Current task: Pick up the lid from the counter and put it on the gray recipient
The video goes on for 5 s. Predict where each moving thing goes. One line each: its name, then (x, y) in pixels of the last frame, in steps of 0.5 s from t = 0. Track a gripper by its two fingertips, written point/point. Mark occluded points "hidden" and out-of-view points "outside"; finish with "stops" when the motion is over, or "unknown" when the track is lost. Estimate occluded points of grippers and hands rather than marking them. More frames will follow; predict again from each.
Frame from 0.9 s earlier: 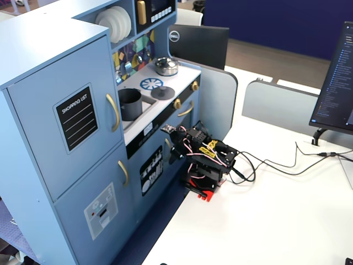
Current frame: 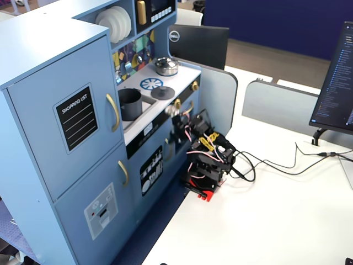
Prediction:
gray pot lid: (163, 93) (163, 93) (163, 93) (163, 93) (163, 93) (163, 93) (163, 92) (148, 87) (135, 84) (131, 90) (127, 94)
black robot gripper: (174, 154)/(176, 153) (170, 117)/(175, 115) (164, 95)/(171, 93) (159, 95)/(164, 93) (157, 93)/(162, 90) (153, 92)/(162, 89) (160, 90)/(163, 88) (145, 85)/(147, 83) (131, 82)/(134, 79) (126, 88)/(128, 84) (122, 94)/(125, 89)

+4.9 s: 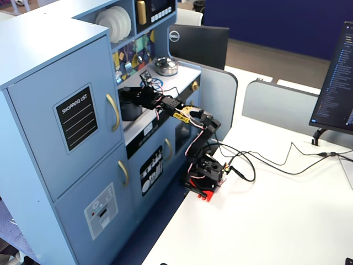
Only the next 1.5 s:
black robot gripper: (121, 93)/(124, 88) (124, 97)/(130, 90) (132, 107)/(141, 99) (160, 141)/(167, 132)

